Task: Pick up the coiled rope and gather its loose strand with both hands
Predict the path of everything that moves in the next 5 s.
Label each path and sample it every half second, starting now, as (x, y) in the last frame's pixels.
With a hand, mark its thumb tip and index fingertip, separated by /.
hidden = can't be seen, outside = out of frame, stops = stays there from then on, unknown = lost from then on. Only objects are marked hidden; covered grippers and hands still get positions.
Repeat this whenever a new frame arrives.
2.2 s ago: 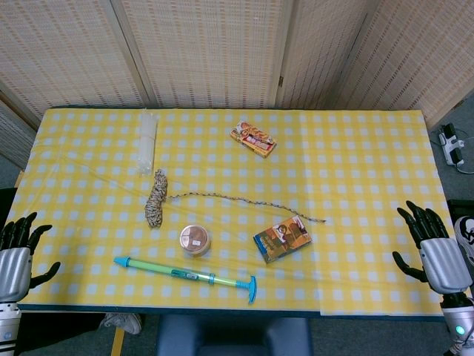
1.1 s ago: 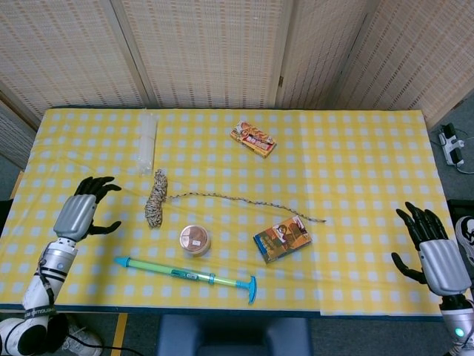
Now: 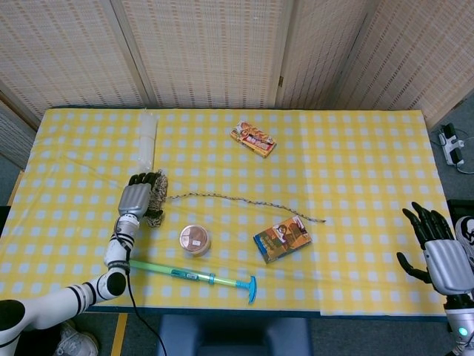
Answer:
coiled speckled rope: (160, 198) (160, 198) (160, 197) (161, 197) (168, 199) (170, 201) (170, 201) (169, 202) (169, 202) (170, 199) (182, 196)
left robot hand: (162, 212)/(161, 174) (148, 214)/(146, 186) (145, 212)/(143, 191) (147, 210)/(144, 193) (154, 210)/(151, 195) (157, 212)/(155, 196) (156, 213)/(154, 197) (156, 213)/(154, 197) (156, 213)/(153, 198) (157, 210)/(155, 195) (169, 206)/(167, 190)
right robot hand: (398, 254)/(403, 210) (398, 254)/(402, 210) (398, 254)/(403, 210) (398, 254)/(404, 211) (368, 236)/(367, 206) (318, 214)/(316, 199) (288, 206)/(286, 196) (281, 207)/(279, 200) (277, 208)/(276, 203) (274, 206)/(274, 203) (268, 200)/(269, 196)

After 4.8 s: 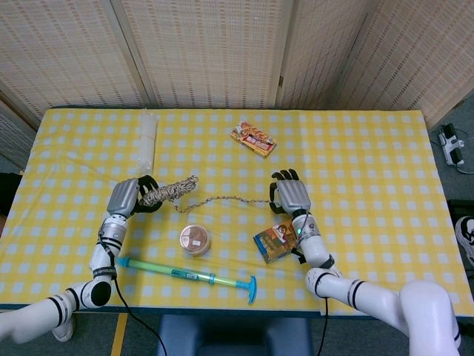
coiled speckled rope: (173, 193) (201, 201) (224, 214) (222, 206) (207, 187) (196, 170) (207, 185) (217, 209) (218, 219) (209, 212) (197, 196)
left robot hand: (161, 203)/(158, 188) (187, 211)/(185, 194) (212, 224)/(213, 205) (213, 216)/(212, 198) (201, 199)/(197, 182) (190, 186)/(183, 168) (198, 202)/(194, 180) (204, 222)/(204, 201) (203, 229)/(206, 210) (195, 223)/(196, 204) (189, 206)/(186, 189)
right robot hand: (270, 204)/(272, 200) (262, 191)/(264, 187) (236, 182)/(238, 178) (221, 188)/(223, 184) (224, 207)/(226, 203) (252, 206)/(254, 202) (246, 195)/(249, 191) (235, 189)/(237, 185) (225, 188)/(228, 184) (218, 197)/(219, 192) (213, 210)/(215, 206)

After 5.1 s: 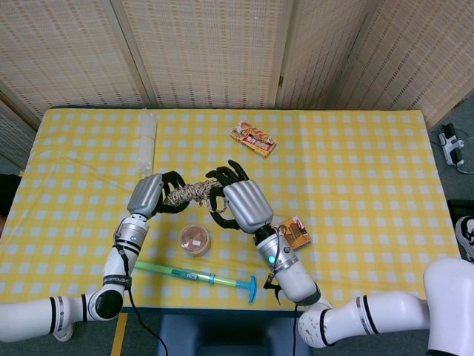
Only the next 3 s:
coiled speckled rope: (195, 193) (191, 182) (184, 175) (177, 173) (174, 175) (171, 176) (170, 176)
left robot hand: (187, 202)/(184, 185) (181, 193)/(177, 177) (174, 188)/(169, 171) (168, 186)/(162, 169) (164, 188)/(158, 170) (161, 189)/(155, 171) (160, 189)/(154, 171)
right robot hand: (212, 213)/(214, 208) (217, 224)/(218, 220) (237, 233)/(228, 206) (281, 243)/(269, 192) (343, 255)/(347, 204) (379, 269)/(392, 218) (387, 268)/(401, 218)

